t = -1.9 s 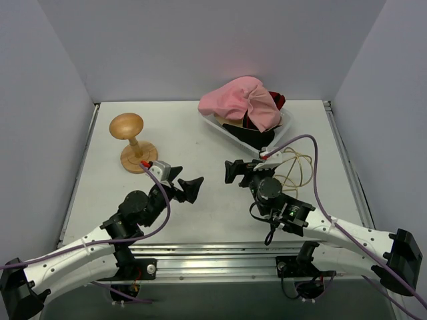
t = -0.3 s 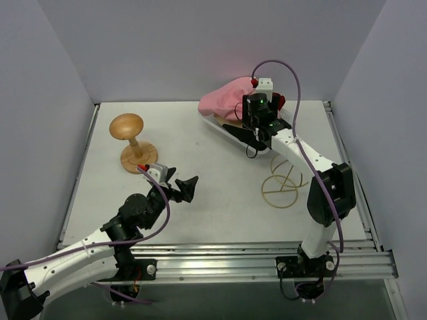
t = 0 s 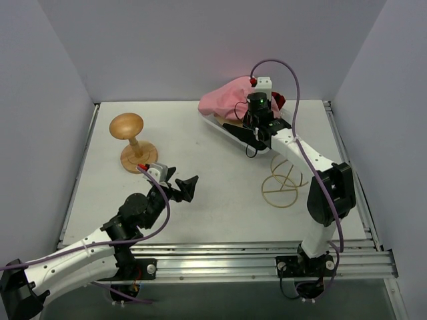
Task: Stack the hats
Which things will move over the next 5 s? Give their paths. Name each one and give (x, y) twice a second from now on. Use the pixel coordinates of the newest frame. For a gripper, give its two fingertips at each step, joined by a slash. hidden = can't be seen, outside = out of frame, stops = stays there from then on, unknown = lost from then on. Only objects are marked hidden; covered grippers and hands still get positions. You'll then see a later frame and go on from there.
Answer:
pink baseball cap: (264, 109) (263, 105) (264, 99) (246, 130) (231, 164) (243, 172) (235, 169) (233, 170) (233, 172) (235, 169) (228, 167)
robot's left gripper: (176, 167)/(197, 175) (176, 168)/(197, 176) (176, 168)/(197, 176) (186, 155)/(206, 164) (201, 161)/(216, 171) (206, 177)/(219, 186) (213, 185)/(223, 192) (219, 183)/(227, 192) (219, 182)/(228, 196) (216, 177)/(223, 184) (214, 168)/(214, 168)
robot's right gripper: (256, 111)/(262, 111) (255, 104)/(257, 104) (267, 87)/(270, 87) (263, 108)/(265, 108) (244, 153)/(245, 152) (244, 159)/(246, 158) (241, 158)/(243, 157) (241, 157)/(243, 155) (239, 156)/(240, 155) (236, 157)/(238, 156) (234, 159)/(235, 158)

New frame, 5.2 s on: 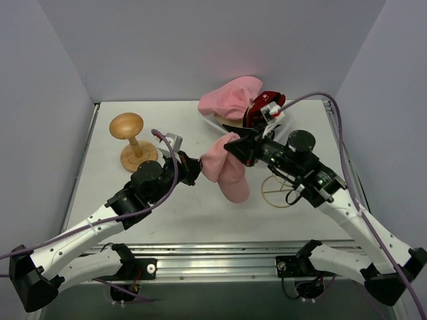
pink baseball cap: (225, 167) (189, 131) (182, 127) (194, 134) (194, 135) (188, 135) (190, 134) (164, 115) (152, 119) (138, 120) (129, 133)
robot's left gripper: (205, 161)/(205, 161) (160, 124)/(160, 124) (136, 120)/(146, 118) (165, 139)/(172, 136) (175, 142)/(177, 139) (192, 147)/(190, 141) (179, 131)/(179, 131) (143, 107)/(143, 107) (129, 111)/(129, 111) (115, 117)/(115, 117) (108, 130)/(108, 130)
robot's right gripper: (224, 146)/(225, 145) (184, 108)/(185, 107) (178, 109)/(179, 108) (195, 112)/(196, 111) (193, 115)/(194, 113) (191, 117)/(192, 115) (192, 116)/(193, 114) (184, 112)/(185, 111) (168, 109)/(169, 108) (148, 110)/(149, 109) (139, 125)/(143, 121)

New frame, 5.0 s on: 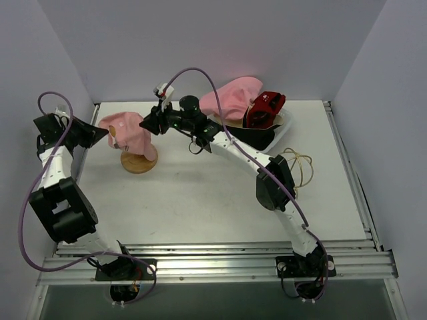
robot's left gripper: (108, 131)/(108, 131) (112, 145)/(113, 143) (98, 145)/(107, 132) (95, 145)/(107, 133) (127, 163)/(139, 152) (134, 152)/(142, 143) (137, 149)/(138, 148) (128, 149)/(128, 149) (121, 157)/(125, 149) (107, 140)/(115, 129) (105, 148)/(117, 136)
robot's right gripper: (139, 125)/(143, 121) (153, 128)/(158, 121) (166, 123)/(172, 115) (180, 128)/(188, 122) (194, 146)/(202, 139) (198, 163)/(206, 157) stops

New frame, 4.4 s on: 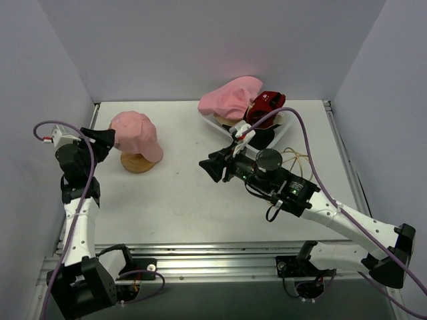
robot's left gripper: (105, 141)/(113, 130) (108, 148)/(120, 136) (158, 141)/(179, 140) (179, 167)/(198, 169) (186, 166)/(205, 171) (182, 165)/(201, 170) (180, 166)/(200, 170) (178, 165)/(198, 168) stops
robot's right gripper: (200, 162)/(208, 156) (200, 162)/(208, 155) (216, 150)/(226, 146) (258, 116)/(269, 118) (250, 118)/(261, 118) (235, 132)/(246, 126) (241, 135)/(249, 129) (233, 131)/(243, 123) (238, 133)/(246, 125) (235, 128)/(239, 124) (234, 134)/(239, 128)

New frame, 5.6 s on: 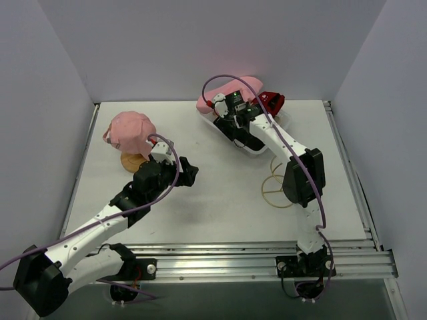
black bucket hat: (243, 133) (244, 131) (243, 128) (240, 123) (238, 119) (235, 115) (232, 110) (235, 108) (248, 122) (260, 140) (266, 155)
dark red cap: (264, 109) (265, 108) (265, 108) (261, 110) (258, 114) (255, 120) (247, 125) (242, 126) stops
white plastic basket: (245, 124) (246, 123) (243, 124) (239, 123) (237, 122) (236, 123) stops
robot's right gripper: (231, 135)/(241, 124) (233, 131)/(241, 122) (234, 127)/(235, 126) (229, 108)/(230, 107) (229, 99)/(231, 98) (224, 93)/(226, 93) (224, 79)/(226, 78) (245, 74)/(246, 74) (259, 90)/(260, 90) (261, 114)/(263, 115) (281, 125)/(283, 125)

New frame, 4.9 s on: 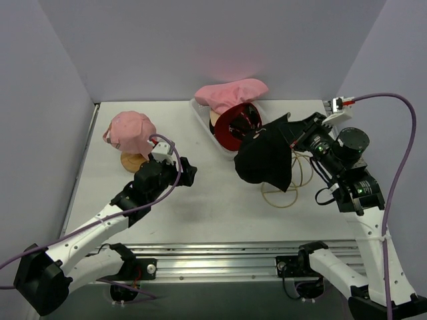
black bucket hat: (265, 154) (277, 162) (283, 168) (286, 171) (286, 165) (288, 159) (288, 157) (289, 161) (288, 165) stops
robot's right gripper: (278, 123)/(279, 124) (296, 136)/(297, 137) (313, 154)/(315, 155) (306, 171)/(307, 172) (308, 170)/(309, 171) (308, 169)/(310, 171) (307, 166)/(309, 168) (314, 168)/(315, 170) (306, 183)/(307, 185) (303, 181)/(308, 187) (309, 180)/(317, 191)

